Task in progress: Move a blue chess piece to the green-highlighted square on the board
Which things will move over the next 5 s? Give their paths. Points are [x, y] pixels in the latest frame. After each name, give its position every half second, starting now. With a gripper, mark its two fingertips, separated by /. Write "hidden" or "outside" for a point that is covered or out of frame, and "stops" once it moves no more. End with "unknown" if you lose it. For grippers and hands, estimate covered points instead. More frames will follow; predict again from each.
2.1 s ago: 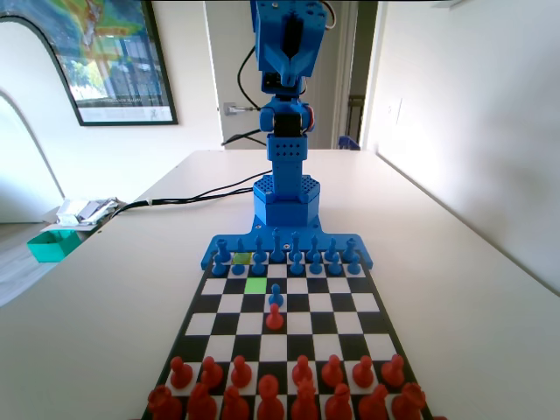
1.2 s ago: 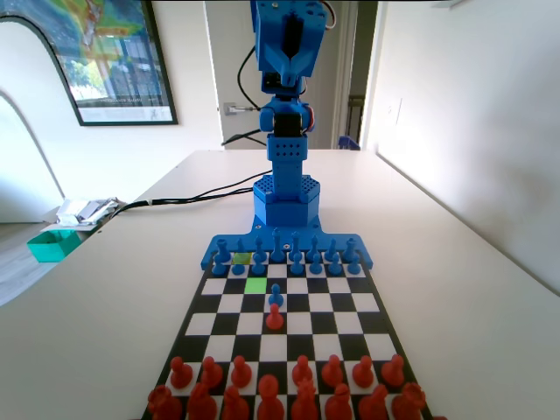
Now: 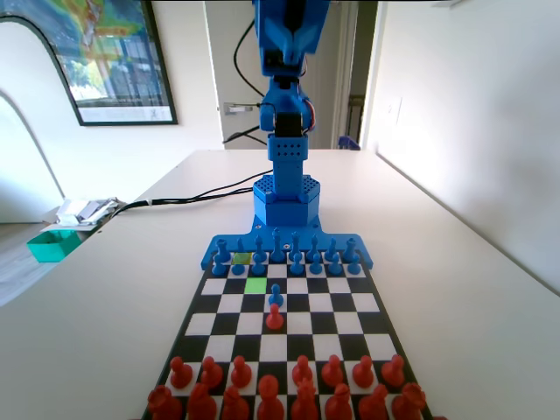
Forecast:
gripper: [286, 83]/[286, 83] [231, 124]/[231, 124] [199, 197]/[199, 197] [209, 237]/[213, 238] [224, 248]/[230, 248] [228, 254]/[234, 254] [232, 258]/[238, 257] [233, 263]/[239, 263] stops

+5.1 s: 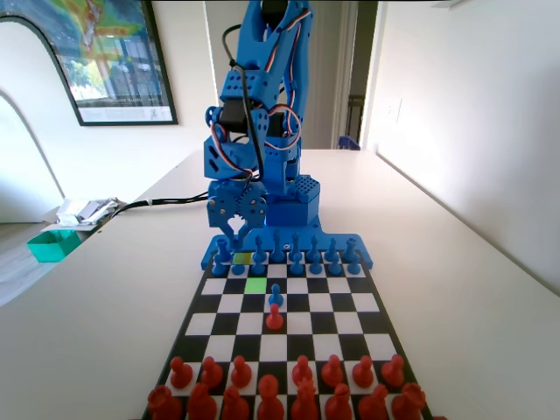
blue chess knight: [239, 250] [239, 250] [230, 241] [240, 251] [251, 261] [259, 269] [258, 271] stops
gripper: [231, 265]/[233, 265] [234, 264]/[235, 264] [226, 254]/[228, 254] [230, 262]/[232, 262] [252, 284]/[254, 284] [254, 287]/[255, 287] [251, 288]/[253, 288] [253, 290]/[255, 290] [249, 292]/[251, 292] [249, 293]/[255, 292] [237, 284]/[239, 284]

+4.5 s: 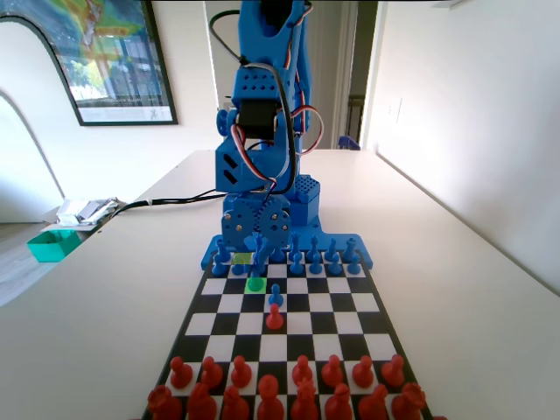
gripper: [249, 293]/[255, 292] [237, 284]/[239, 284] [241, 277]/[244, 277] [252, 284]/[254, 284] [248, 288]/[250, 288] [246, 292]/[263, 291] [238, 252]/[238, 252] [257, 161]/[257, 161] [273, 134]/[273, 134] [282, 105]/[282, 105] [282, 104]/[282, 104]

